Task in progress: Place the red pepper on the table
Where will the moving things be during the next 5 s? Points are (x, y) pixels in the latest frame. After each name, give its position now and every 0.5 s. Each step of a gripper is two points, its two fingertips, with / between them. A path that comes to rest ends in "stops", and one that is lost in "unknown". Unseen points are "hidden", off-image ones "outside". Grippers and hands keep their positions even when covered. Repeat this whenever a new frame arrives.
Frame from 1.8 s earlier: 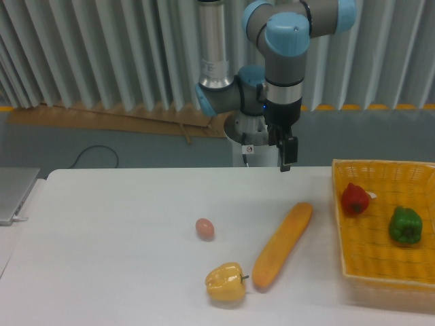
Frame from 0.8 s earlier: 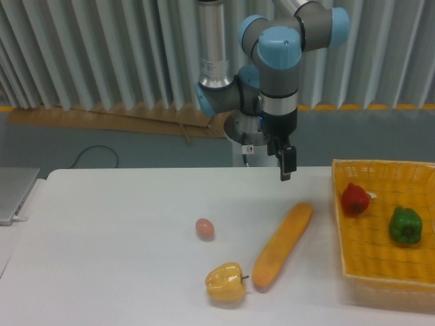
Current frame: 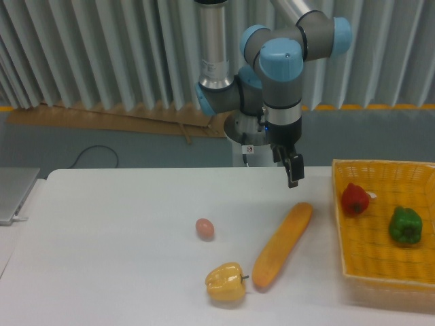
gripper: (392, 181)/(376, 157) (396, 175)/(386, 149) (399, 171)/(388, 147) outside/(422, 158) outside outside outside outside outside outside outside

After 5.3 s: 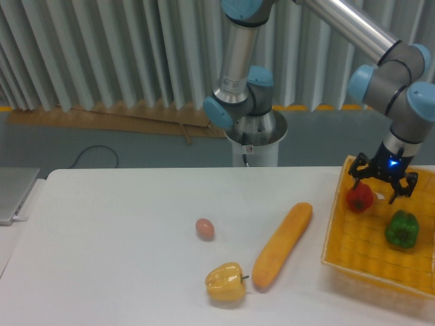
red pepper: (360, 198) (361, 198) (364, 199) (366, 199) (371, 201) (373, 199) (374, 198) (372, 196) (367, 187) (346, 179) (311, 182)
gripper: outside outside outside outside outside outside outside outside outside outside (405, 180)/(399, 178)

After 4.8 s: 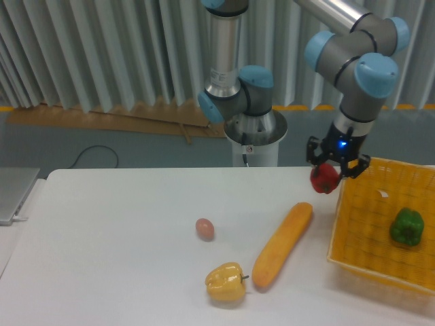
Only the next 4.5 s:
red pepper: (325, 178) (284, 190) (260, 207) (254, 226) (251, 233) (253, 240) (253, 240) (254, 233) stops
gripper: (419, 176)/(413, 174) (376, 191)/(370, 189) (353, 209)/(347, 207) (349, 229)/(343, 227) (347, 236)/(341, 233) (350, 241)/(342, 237) (367, 246)/(333, 232) (369, 253)/(333, 240) (369, 236)/(338, 219) (363, 205)/(352, 176)

